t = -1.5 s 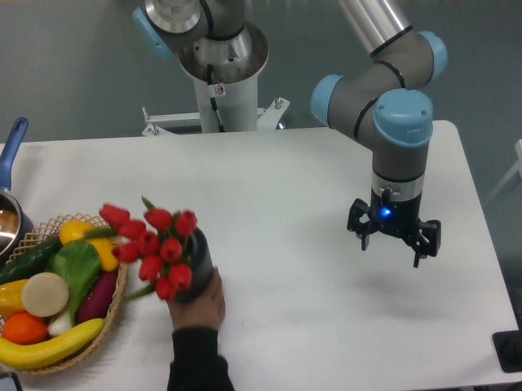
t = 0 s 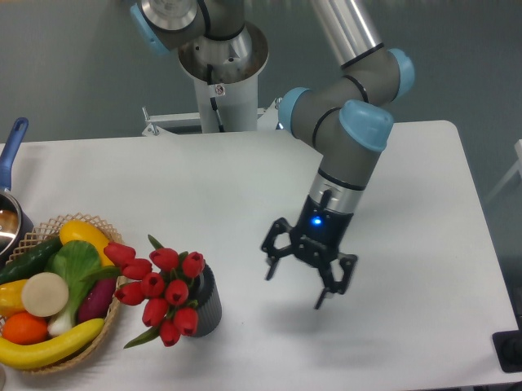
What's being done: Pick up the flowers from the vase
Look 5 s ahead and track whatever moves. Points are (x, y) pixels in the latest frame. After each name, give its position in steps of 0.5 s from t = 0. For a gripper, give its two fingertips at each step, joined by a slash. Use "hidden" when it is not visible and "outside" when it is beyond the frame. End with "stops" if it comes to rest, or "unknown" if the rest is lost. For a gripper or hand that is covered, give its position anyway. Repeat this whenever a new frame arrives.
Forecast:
red tulip bouquet: (161, 290) (161, 290) (161, 290) (160, 291) (158, 292) (158, 292) (159, 290) (159, 287) (147, 272) (148, 249) (214, 247)
gripper: (305, 299)/(262, 272) (261, 286)/(220, 251) (219, 279)/(182, 241) (199, 288)/(165, 249) (179, 289)/(167, 274) (174, 281)/(174, 281) (176, 278)/(176, 278) (175, 277)/(175, 277) (158, 260)/(158, 260) (151, 244)/(151, 244) (212, 234)/(212, 234)

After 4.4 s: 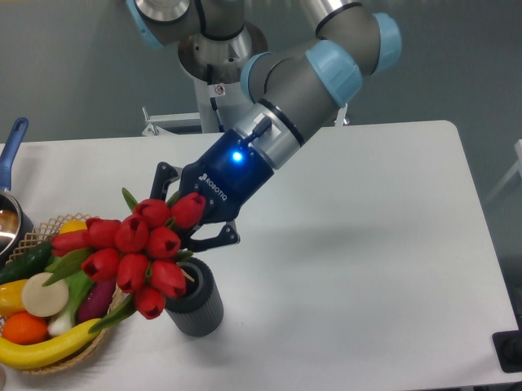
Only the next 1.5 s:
red tulip bouquet: (138, 251) (183, 241) (325, 268) (392, 287)
gripper: (150, 246)/(150, 246) (191, 241)/(191, 241) (335, 239)/(334, 239) (386, 270)/(383, 269)

